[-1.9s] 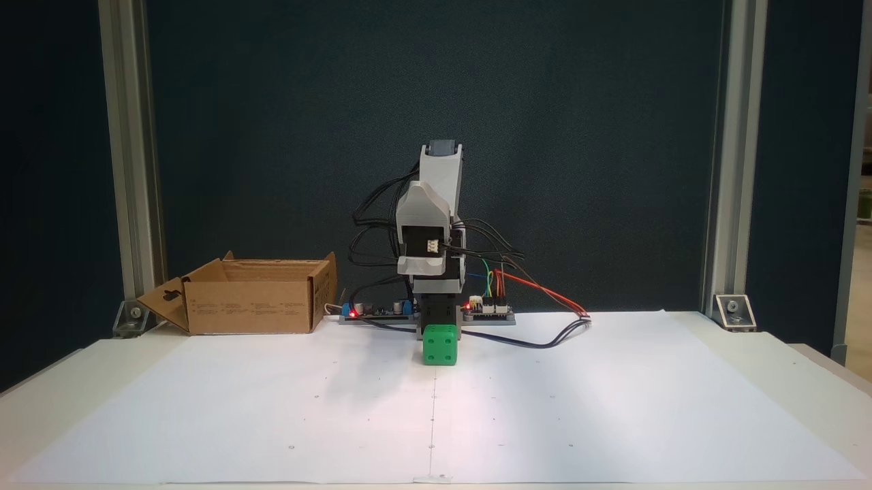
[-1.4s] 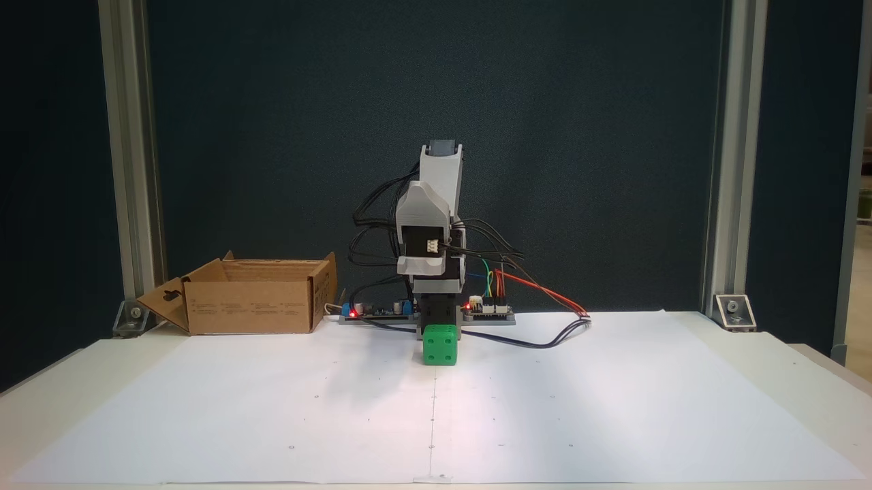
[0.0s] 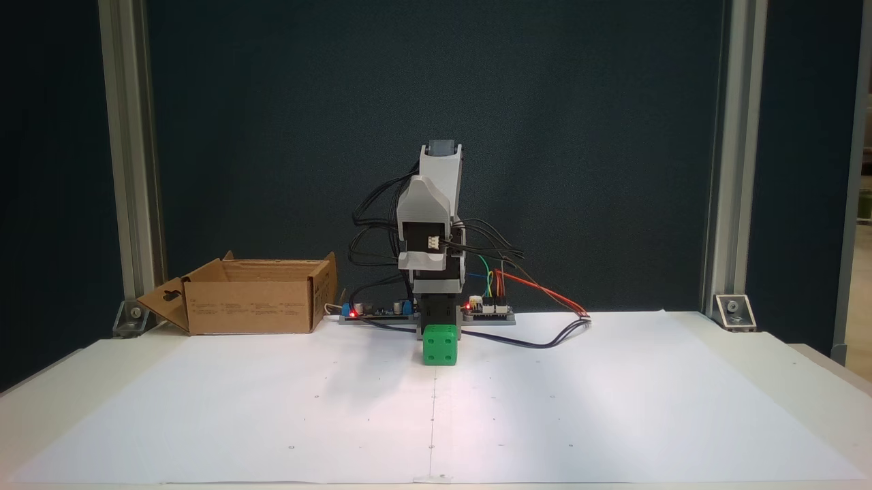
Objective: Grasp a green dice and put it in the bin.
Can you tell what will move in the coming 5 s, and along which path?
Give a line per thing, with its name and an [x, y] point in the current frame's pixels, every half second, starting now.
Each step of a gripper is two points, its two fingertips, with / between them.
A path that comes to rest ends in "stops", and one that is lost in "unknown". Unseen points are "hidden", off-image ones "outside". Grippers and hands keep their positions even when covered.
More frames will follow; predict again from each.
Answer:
robot gripper: [417, 176]/[420, 257] [418, 191]/[421, 270] [418, 207]/[422, 282] [421, 224]/[427, 275] [425, 256]/[432, 270] [429, 277]/[434, 280] [430, 302]/[436, 301] [431, 318]/[437, 314] [436, 321]/[439, 317] [437, 330]/[440, 325] [437, 348]/[440, 340]

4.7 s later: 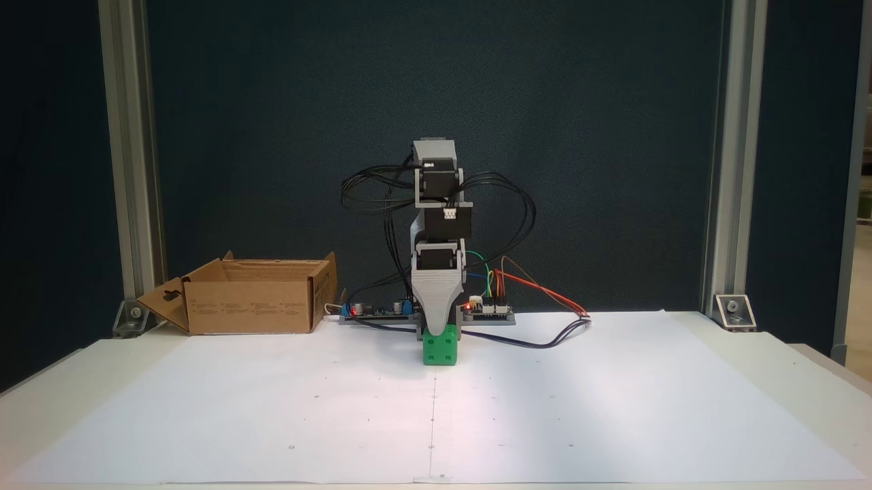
green dice: [440, 344] [440, 344] [440, 344] [440, 344] [441, 331] [442, 292] [418, 260] [342, 242] [256, 238] [265, 274] hidden
robot gripper: [437, 335]/[440, 329] [436, 355]/[440, 346] [435, 361]/[440, 351] [434, 364]/[440, 353] [433, 351]/[440, 342] [433, 311]/[440, 304] [401, 278]/[414, 274] [318, 254]/[345, 257] [229, 238]/[271, 250] [237, 260]/[284, 271] [216, 234]/[270, 257]

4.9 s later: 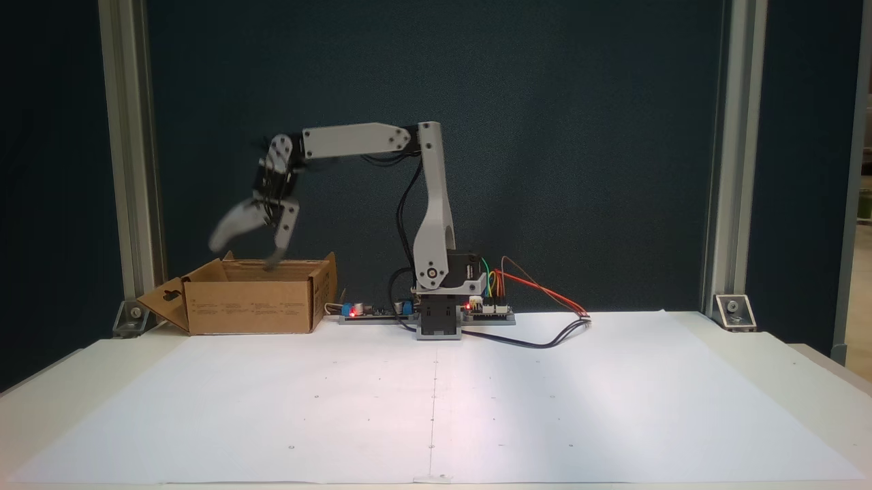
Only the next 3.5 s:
robot gripper: [214, 249]/[270, 265] [226, 139]/[274, 204] [444, 211]/[444, 271] [427, 219]/[430, 296] [418, 227]/[421, 303] [412, 188]/[416, 269] stops

